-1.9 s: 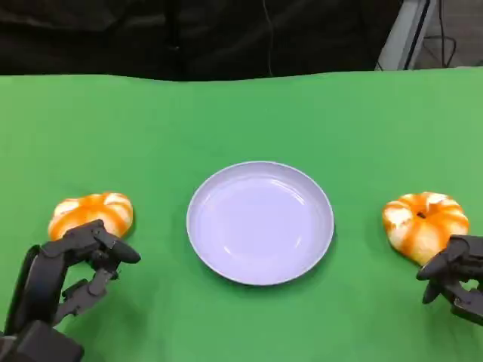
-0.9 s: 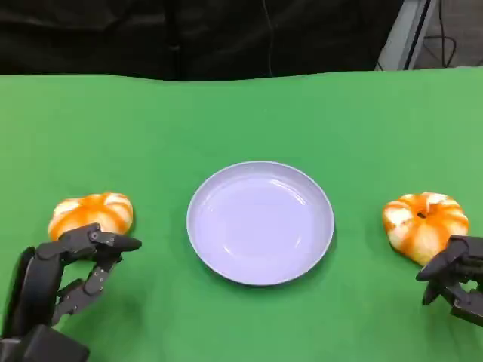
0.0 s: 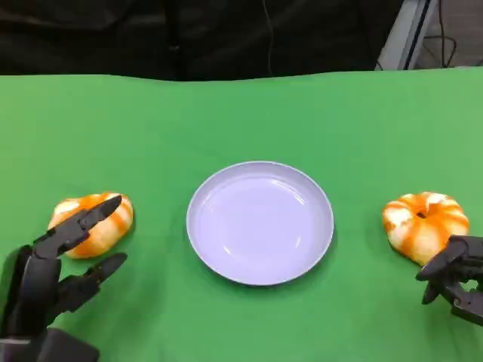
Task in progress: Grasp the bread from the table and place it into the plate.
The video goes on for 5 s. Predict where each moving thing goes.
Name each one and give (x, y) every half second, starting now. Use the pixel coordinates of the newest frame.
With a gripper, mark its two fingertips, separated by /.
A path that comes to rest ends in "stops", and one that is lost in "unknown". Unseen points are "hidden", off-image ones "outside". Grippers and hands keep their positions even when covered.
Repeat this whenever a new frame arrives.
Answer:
left gripper: (125, 256)/(120, 198) (115, 262)/(104, 198) (108, 266)/(96, 201) (95, 263)/(86, 199) (90, 259)/(84, 195) (97, 262)/(90, 192) (104, 264)/(94, 191) (112, 258)/(105, 186) (113, 254)/(106, 185) (106, 254)/(103, 192) (99, 252)/(98, 196)

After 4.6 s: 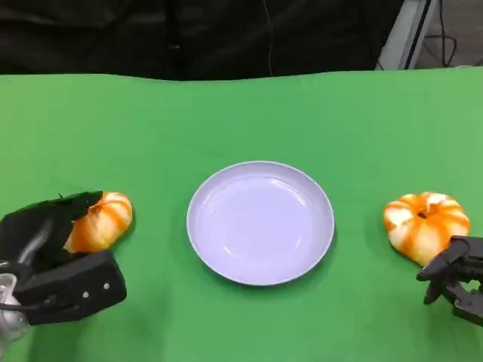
round striped bread: (91, 224) (91, 223) (93, 222) (94, 222) (93, 220) (93, 220) (96, 215) (104, 203) (120, 190) (139, 178) (164, 171)
left gripper: (105, 254)/(102, 194) (98, 251)/(97, 196) (97, 251)/(97, 200) (99, 250)/(99, 201) (97, 246)/(99, 204) (97, 245)/(98, 207) (102, 245)/(100, 202) (110, 238)/(107, 190) (124, 227)/(123, 178) (142, 216)/(143, 165) (164, 210)/(169, 159)

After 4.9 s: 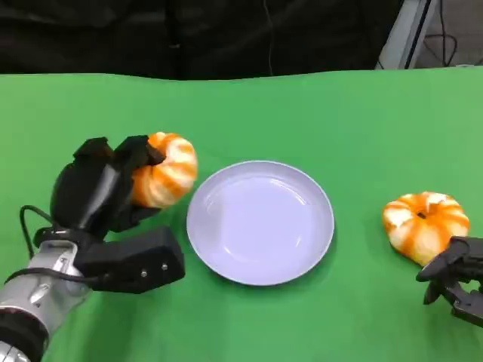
round striped bread: (159, 170) (183, 174) (202, 176) (227, 184) (247, 187) (256, 194) (257, 203) (258, 207) (261, 209) (263, 210) (264, 212)
left gripper: (159, 210)/(164, 158) (182, 213)/(189, 162) (201, 215)/(208, 164) (224, 222)/(233, 173) (243, 223)/(251, 175) (252, 229)/(261, 182) (250, 238)/(262, 191) (249, 242)/(264, 193) (250, 244)/(267, 191) stops

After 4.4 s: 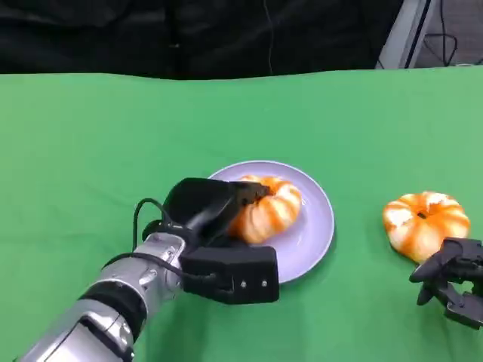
left gripper: (251, 245)/(269, 190) (251, 247)/(269, 190) (251, 248)/(269, 190) (251, 250)/(269, 190) (245, 245)/(260, 178) (240, 245)/(251, 173) (229, 252)/(236, 176) (206, 259)/(209, 186) (180, 262)/(180, 193) (156, 260)/(156, 198) (138, 256)/(144, 205)

